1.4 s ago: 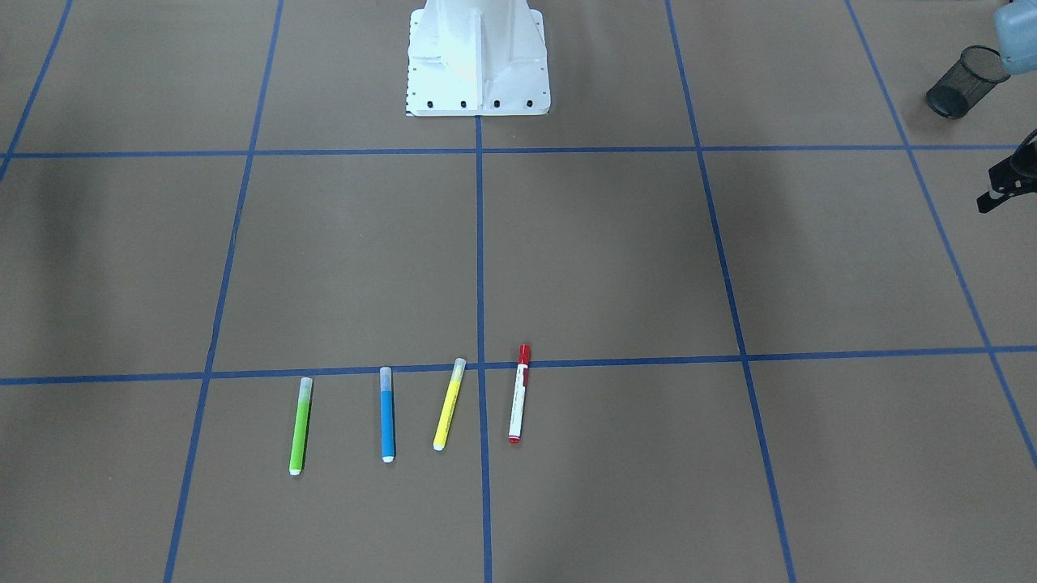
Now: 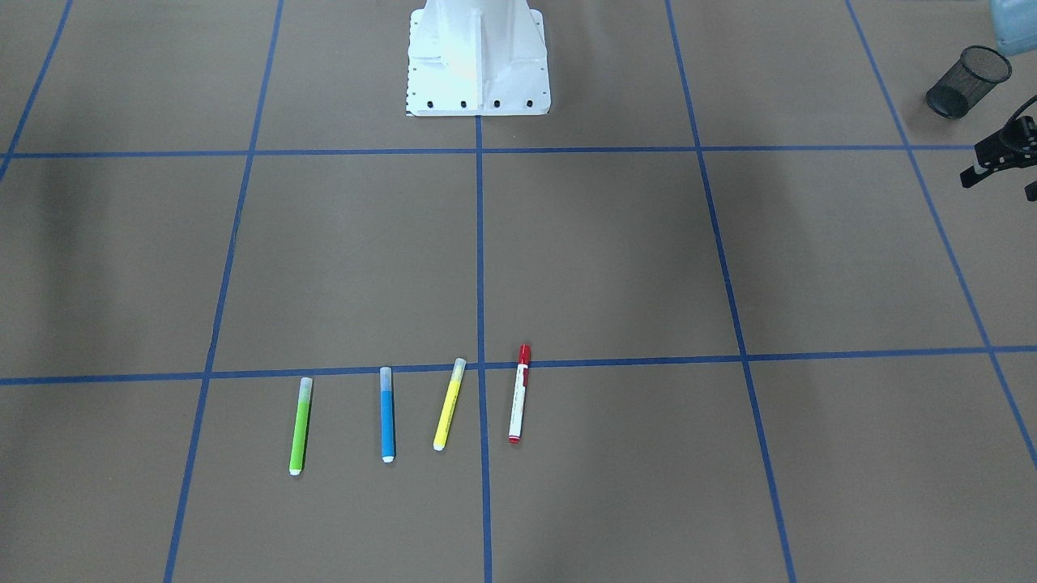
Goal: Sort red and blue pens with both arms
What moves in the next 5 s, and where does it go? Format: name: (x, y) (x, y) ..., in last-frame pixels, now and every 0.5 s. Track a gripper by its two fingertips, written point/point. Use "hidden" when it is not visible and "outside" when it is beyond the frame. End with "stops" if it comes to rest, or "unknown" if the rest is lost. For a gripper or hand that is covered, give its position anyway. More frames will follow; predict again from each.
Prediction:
robot's left gripper: (1025, 196)/(965, 183) (1024, 197)/(964, 182) (1018, 201)/(958, 189) (1003, 202)/(942, 187) (932, 223)/(871, 203) (791, 277)/(728, 256) (668, 342)/(608, 322) (576, 367)/(520, 349) (557, 373)/(511, 360) (543, 362)/(506, 351) (533, 357)/(515, 353)

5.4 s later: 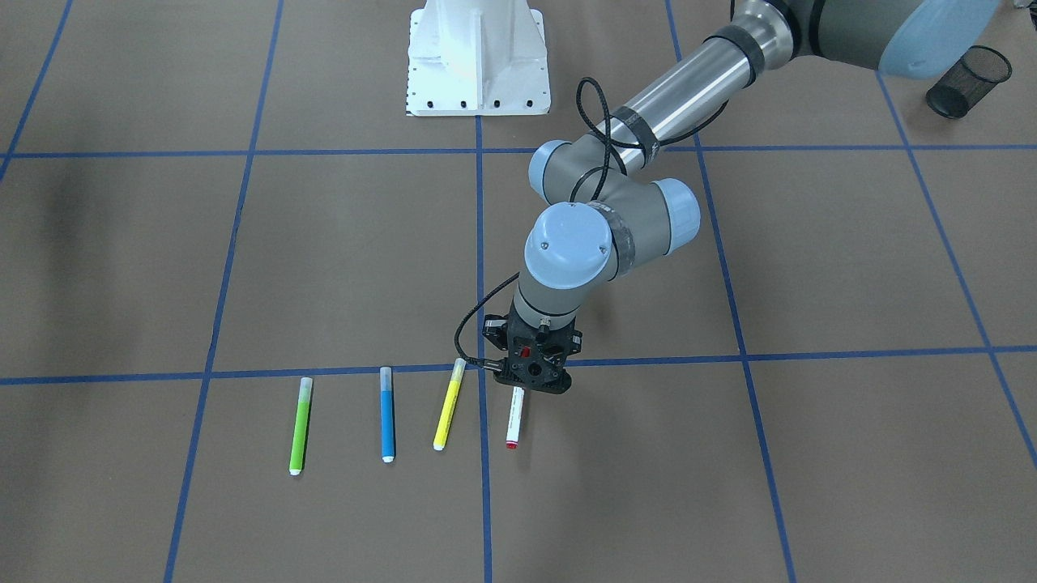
red and white pen: (517, 398) (613, 354) (709, 309) (790, 269) (835, 243) (880, 216) (899, 201) (902, 192) (907, 181) (912, 170) (915, 165)
robot's left gripper: (527, 358)/(517, 356) (570, 345)/(559, 343) (674, 294)/(663, 292) (799, 218)/(789, 218) (868, 175)/(859, 175) (874, 165)/(865, 164) (874, 161)/(865, 160) (874, 155)/(865, 155) (875, 151)/(866, 150) (887, 132)/(878, 132) (891, 125)/(882, 124)
robot's right gripper: outside (46, 276)/outside (184, 291)/(121, 299) (308, 302)/(247, 309) (372, 351)/(311, 357) (397, 381)/(344, 387) (407, 393)/(362, 398) (394, 400)/(380, 401) (389, 400)/(381, 401) (377, 389)/(377, 389) (387, 382)/(368, 382)

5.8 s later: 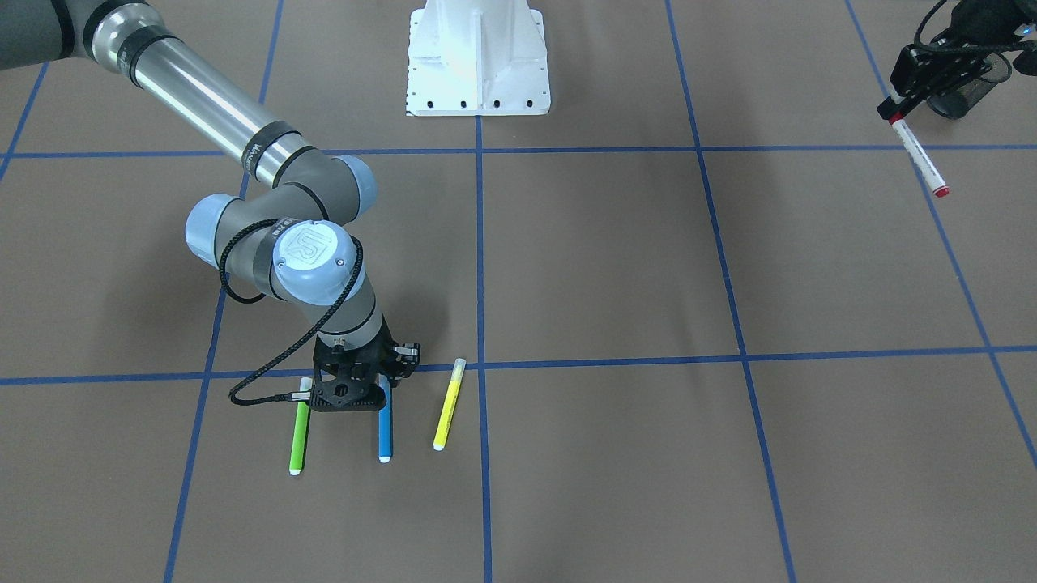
red and white pen: (919, 155) (929, 145) (938, 136) hidden hidden hidden (1020, 29) (1012, 25) (1003, 20) (995, 30) (988, 52)
blue pen: (386, 415) (372, 413) (356, 408) (313, 374) (271, 341) (234, 313) (197, 287) (161, 268) (125, 248) (96, 230) (71, 214)
robot's left gripper: (892, 117)/(883, 116) (892, 115)/(884, 115) (920, 96)/(911, 95) (988, 88)/(980, 87) outside/(1035, 66) (1032, 21)/(1024, 22) outside outside outside outside outside/(987, 6)
robot's right gripper: (396, 386)/(370, 387) (389, 387)/(378, 388) (363, 371)/(352, 371) (313, 326)/(301, 326) (288, 307)/(277, 307) (246, 275)/(235, 276) (218, 252)/(207, 252) (175, 226)/(164, 226) (146, 214)/(136, 213) (125, 195)/(115, 194) (108, 174)/(97, 173)

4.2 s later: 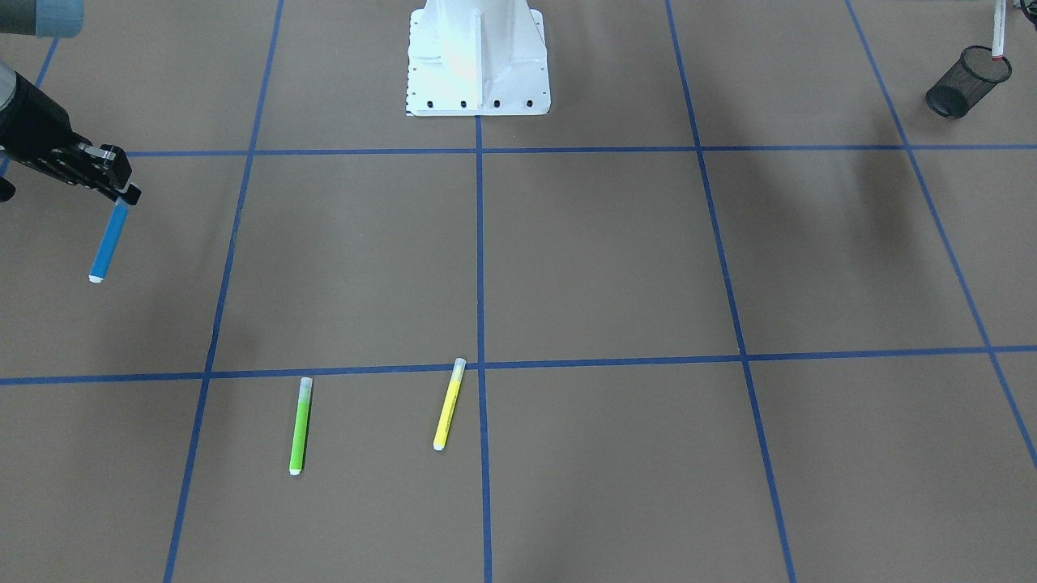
red and white pen: (1000, 18) (992, 39) (984, 61) (979, 76) stops
blue pen: (110, 240) (85, 224) (60, 208) (42, 196) hidden hidden hidden hidden hidden hidden hidden
robot's left gripper: outside outside (1028, 6)/(994, 20) outside/(1024, 58) outside outside outside/(1027, 189) outside/(1010, 217) outside/(1001, 216) outside/(1000, 210) outside/(1000, 206)
robot's right gripper: (137, 205)/(127, 204) (118, 187)/(108, 186) (98, 168)/(88, 167) (50, 163)/(39, 162) outside outside outside outside outside outside outside

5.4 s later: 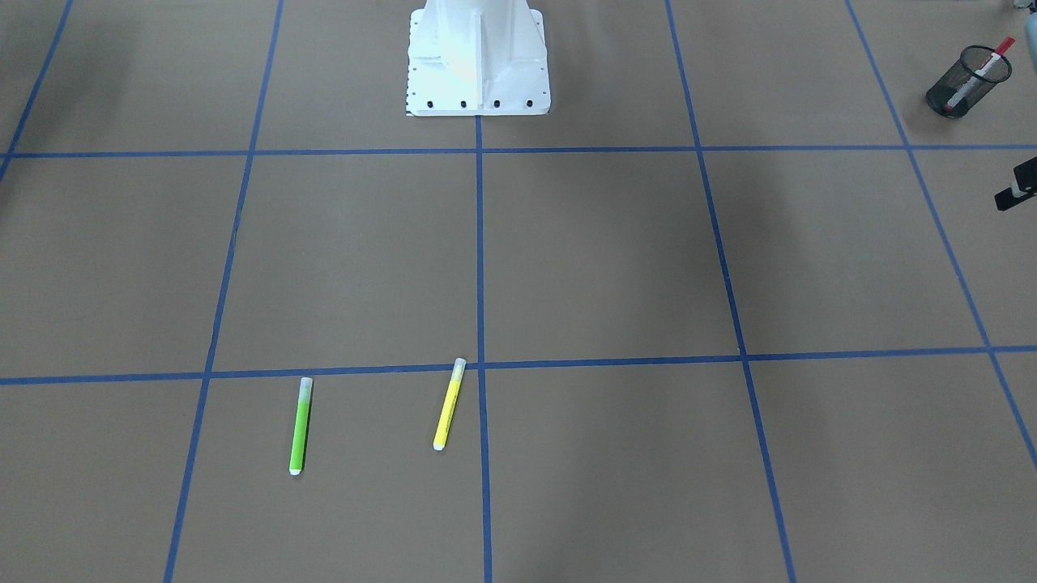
robot's left gripper: outside/(1000, 205) outside/(999, 205) outside/(1000, 205) outside/(1001, 204) outside/(999, 187) outside/(1013, 184) outside/(1031, 189) outside/(1031, 192) outside/(1030, 197) stops

